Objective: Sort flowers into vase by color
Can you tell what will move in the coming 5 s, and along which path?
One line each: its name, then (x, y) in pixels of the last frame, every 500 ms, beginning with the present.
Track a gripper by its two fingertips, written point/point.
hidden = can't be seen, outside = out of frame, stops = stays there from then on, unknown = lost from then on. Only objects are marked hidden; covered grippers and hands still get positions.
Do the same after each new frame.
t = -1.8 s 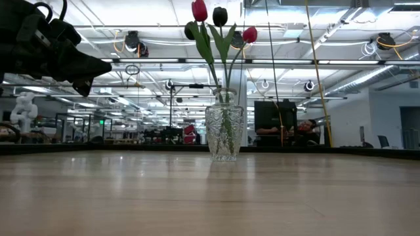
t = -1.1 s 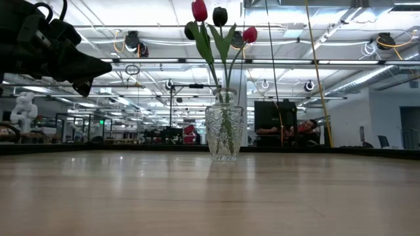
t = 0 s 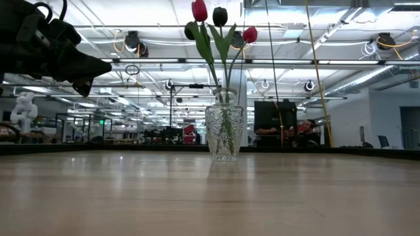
robot's right gripper: outside (280, 4)/(280, 4) (311, 58)/(311, 58) (328, 54)/(328, 54) (332, 72)/(332, 72) stops

